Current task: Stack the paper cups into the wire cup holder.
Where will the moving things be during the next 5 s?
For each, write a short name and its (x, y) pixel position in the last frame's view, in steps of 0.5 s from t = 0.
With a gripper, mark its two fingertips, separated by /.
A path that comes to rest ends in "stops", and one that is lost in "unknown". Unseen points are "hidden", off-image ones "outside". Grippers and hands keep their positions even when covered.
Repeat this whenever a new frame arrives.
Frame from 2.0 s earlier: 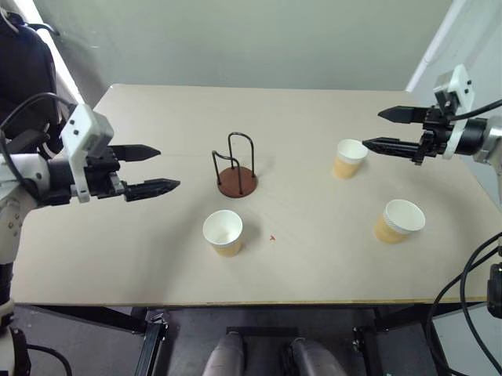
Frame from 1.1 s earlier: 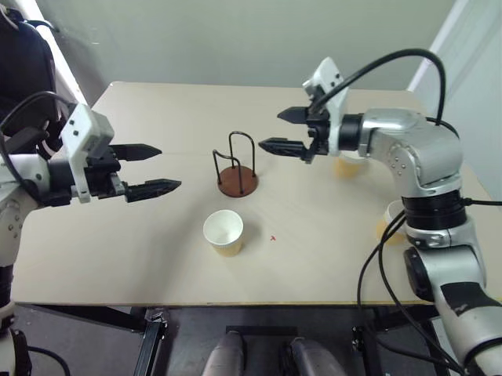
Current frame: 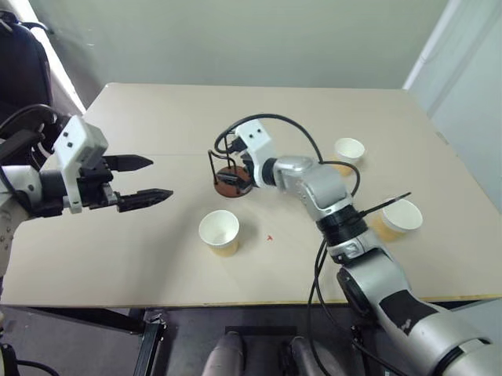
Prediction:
wire cup holder with wooden base: (235, 168) (231, 167) (269, 175) (271, 207) (272, 227) (273, 228) (277, 230) stops
tan and white paper cup: (399, 222) (399, 222) (399, 222) (399, 222) (399, 222) (399, 222) (399, 222) (399, 222) (399, 222) (387, 212) (321, 163)
left gripper: (154, 162)/(173, 192) (147, 161)/(169, 192) (154, 158)/(174, 190) (156, 158)/(175, 189) (157, 157)/(175, 188) (162, 159)/(178, 192) (190, 183)/(195, 221) (201, 189)/(208, 229) (200, 188)/(210, 228) (199, 187)/(210, 227) (197, 193)/(209, 233)
right gripper: (230, 146)/(216, 175) (227, 158)/(226, 163) (275, 170)/(273, 175) (278, 202)/(276, 208) (281, 220)/(280, 232) (306, 205)/(303, 243) (384, 180)/(379, 219) (399, 206)/(392, 241) (393, 220)/(387, 247) (386, 214)/(377, 224) (339, 162)/(318, 178)

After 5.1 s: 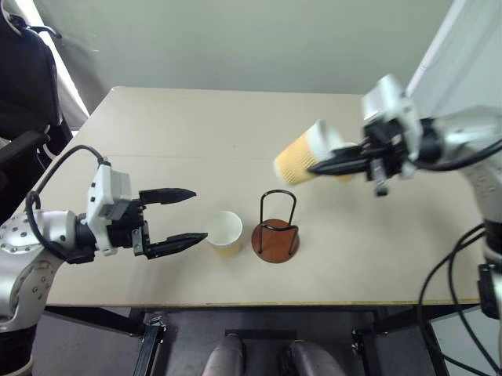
tan and white paper cup: (308, 154) (284, 188) (283, 196) (280, 215) (274, 225) stops
tan and white paper cup: (348, 159) hidden (348, 159) (348, 159) (348, 159) (348, 159) (335, 161) (286, 180) (274, 197) (273, 205) (270, 223)
left gripper: (197, 194)/(209, 234) (195, 199)/(208, 238) (195, 201)/(207, 240) (194, 202)/(206, 241) (192, 204)/(205, 243) (189, 204)/(203, 243) (189, 205)/(203, 243) (190, 206)/(203, 245) stops
right gripper: (329, 152)/(307, 169) (300, 186)/(281, 204) (296, 194)/(280, 212) (316, 169)/(306, 190) (352, 133)/(336, 159) (340, 151)/(332, 172) (332, 158)/(327, 167) (298, 174)/(287, 189) (283, 191)/(275, 206) (281, 192)/(276, 212) (277, 195)/(282, 228)

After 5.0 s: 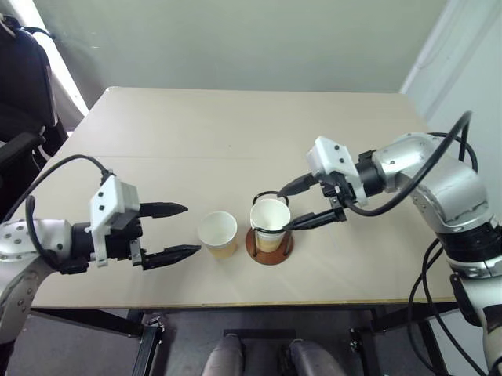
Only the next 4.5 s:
wire cup holder with wooden base: (273, 230) (273, 230) (273, 230) (275, 231) (278, 233) (282, 235) stops
tan and white paper cup: (271, 227) (275, 229) (275, 229) (276, 229) (280, 230) (283, 232) (286, 233) stops
tan and white paper cup: (270, 223) (275, 225) (275, 225) (276, 225) (280, 226) (284, 229) (287, 229) stops
tan and white paper cup: (223, 233) (223, 233) (222, 233) (224, 204) (260, 152) (290, 172) (286, 197) (285, 207) (291, 221) (289, 220)
left gripper: (188, 208)/(202, 247) (202, 219)/(199, 265) (220, 232)/(215, 262) (221, 209)/(225, 222) (247, 156)/(259, 174) (279, 172)/(287, 192) (279, 197)/(278, 214) (280, 208)/(269, 222) (272, 186)/(254, 223) (201, 183)/(209, 215)
right gripper: (277, 195)/(282, 228) (356, 193)/(360, 230) (363, 188)/(362, 225) (367, 183)/(364, 222) (374, 179)/(371, 218) (381, 180)/(374, 218) (385, 181)/(376, 219) (387, 182)/(376, 220) (383, 187)/(374, 224) (379, 196)/(370, 230)

